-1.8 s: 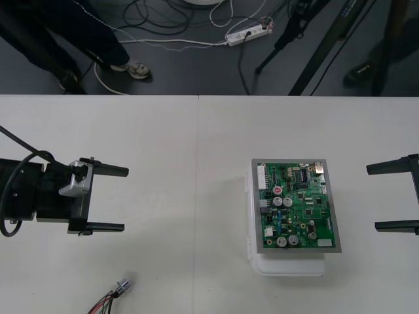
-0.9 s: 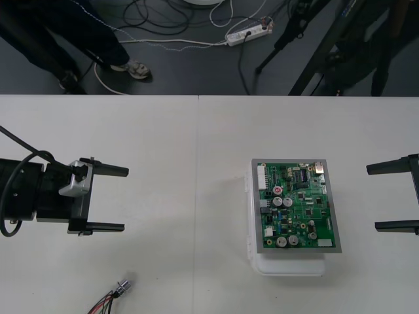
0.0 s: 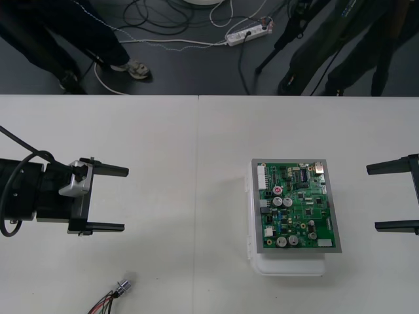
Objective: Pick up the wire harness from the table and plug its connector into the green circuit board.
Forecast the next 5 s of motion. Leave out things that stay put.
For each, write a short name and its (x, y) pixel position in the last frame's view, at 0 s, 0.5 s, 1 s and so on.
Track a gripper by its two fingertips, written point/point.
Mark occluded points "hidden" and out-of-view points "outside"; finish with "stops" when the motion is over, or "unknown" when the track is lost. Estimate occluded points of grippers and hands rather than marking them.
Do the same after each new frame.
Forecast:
robot's left gripper: (119, 227)/(125, 179) (119, 227)/(125, 179) (122, 230)/(127, 183) (115, 232)/(128, 184) (97, 249)/(125, 208) (78, 260)/(120, 248) (88, 256)/(124, 271) (96, 258)/(118, 291) (99, 261)/(120, 294) (103, 273)/(123, 305) (110, 284)/outside
robot's right gripper: (374, 220)/(366, 171) (374, 220)/(366, 171) (372, 224)/(365, 175) (369, 229)/(360, 179) (365, 225)/(353, 171) (358, 222)/(346, 168) (336, 216)/(328, 163) (323, 213)/(313, 158) (317, 207)/(312, 148) (313, 195)/(310, 138) (301, 190)/(297, 135)

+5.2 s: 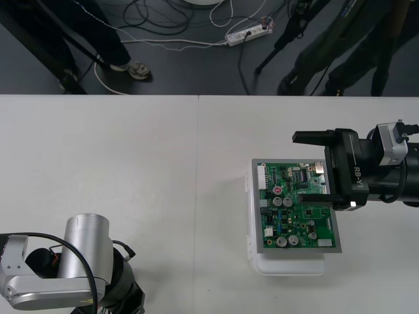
wire harness: (113, 305) (113, 305) (113, 305) (117, 300) (121, 281) (124, 257) (139, 237) (155, 218) (171, 202) (180, 198) (184, 202)
robot's left gripper: (111, 284)/outside (109, 283)/outside (114, 291)/(121, 303) (116, 287)/(124, 298) (122, 256)/(131, 266) (118, 231)/(130, 238) (133, 196)/(146, 199) (138, 180)/(150, 177) (134, 188)/(143, 176) (144, 202)/(149, 184) (145, 219)/(151, 197)
robot's right gripper: (298, 192)/(293, 137) (294, 186)/(289, 134) (283, 189)/(275, 135) (283, 189)/(274, 135) (283, 189)/(274, 135) (283, 189)/(274, 135) (283, 188)/(274, 135) (283, 188)/(275, 135) (284, 186)/(277, 135) (286, 184)/(278, 132) (288, 183)/(280, 131)

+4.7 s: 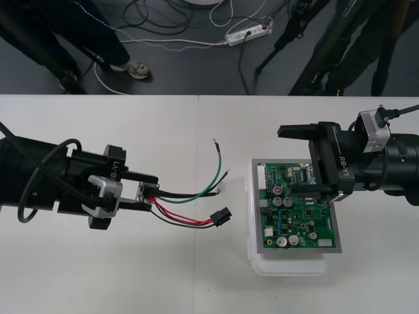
wire harness: (184, 196) (185, 206) (186, 216) (193, 234) (207, 244) (222, 233) (249, 242) (262, 241) (265, 239) stops
robot's left gripper: (147, 207)/(152, 188) (142, 224)/(148, 202) (145, 253)/(154, 230) (146, 289)/(159, 268) (159, 302)/(173, 283) (175, 284)/(188, 268) (195, 301)/(211, 284) (203, 299)/(219, 282) stops
robot's right gripper: (287, 184)/(278, 132) (289, 183)/(280, 131) (289, 183)/(280, 130) (289, 182)/(281, 130) (296, 179)/(285, 127) (308, 176)/(294, 123) (336, 163)/(310, 112) (344, 161)/(316, 110) (360, 175)/(320, 121) (364, 199)/(316, 134) (361, 211)/(310, 144)

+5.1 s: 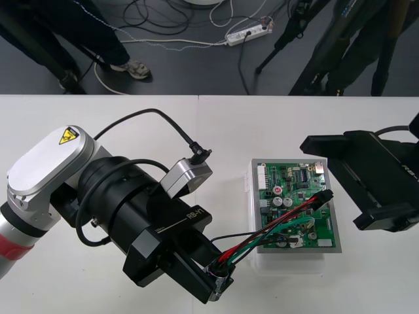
wire harness: (265, 239) (265, 239) (266, 236) (266, 234) (267, 235) (268, 236) (269, 234) (272, 229) (280, 224) (291, 218) (303, 212)
robot's left gripper: (206, 298)/(222, 283) (206, 298)/(222, 282) (209, 294)/(225, 278) (210, 294)/(225, 278) (209, 294)/(225, 278) (209, 294)/(225, 278) (208, 292)/(234, 266) (206, 284)/(247, 245) (209, 261)/(240, 225) (194, 222)/(216, 187) (197, 193)/(209, 155)
robot's right gripper: (359, 212)/(308, 146) (349, 229)/(287, 162) (368, 241)/(295, 169) (368, 243)/(296, 170) (340, 215)/(316, 191) (332, 207)/(324, 198) (332, 207)/(324, 198) (332, 207)/(324, 198) (334, 205)/(326, 197) (355, 200)/(349, 193) (360, 189)/(355, 183)

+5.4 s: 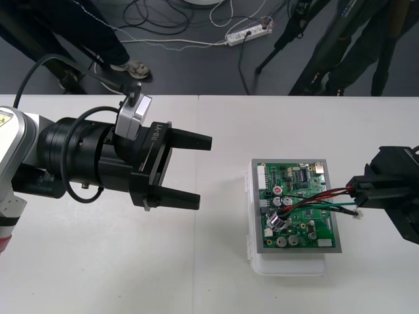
wire harness: (312, 207) (298, 195) (281, 185) (259, 177) (242, 173) (236, 174) stops
robot's left gripper: (196, 203)/(208, 152) (195, 214)/(208, 156) (199, 208)/(208, 145) (221, 204)/(224, 139) (238, 211)/(240, 144) (239, 205)/(242, 137) (232, 211)/(239, 143) (240, 210)/(246, 140) (237, 209)/(244, 140) (237, 209)/(244, 139) (241, 177)/(242, 161)
robot's right gripper: (357, 193)/(353, 185) (346, 189)/(343, 181) (313, 168)/(312, 159) (284, 166)/(284, 158) (263, 160)/(263, 152) (256, 162)/(256, 154) stops

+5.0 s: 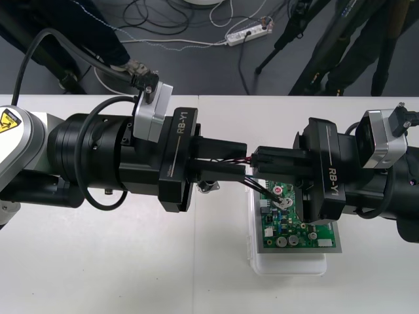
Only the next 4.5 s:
wire harness: (237, 176) (236, 181) (236, 181) (236, 181) (234, 180) (227, 179) (209, 186) (191, 193) (181, 205) (184, 209)
robot's left gripper: (241, 177)/(242, 161) (241, 167)/(241, 166) (241, 167)/(242, 166) (242, 167)/(242, 165) (241, 167)/(241, 166) (230, 165)/(230, 163) (206, 169)/(206, 168) (182, 181)/(183, 180) (172, 195)/(172, 194) (174, 203)/(174, 202)
robot's right gripper: (255, 163)/(255, 155) (255, 164)/(255, 155) (255, 171)/(255, 149) (256, 202)/(255, 131) (276, 221)/(268, 149) (314, 231)/(299, 165) (336, 209)/(330, 154) (354, 208)/(349, 159) (363, 208)/(360, 163) (355, 219)/(352, 175)

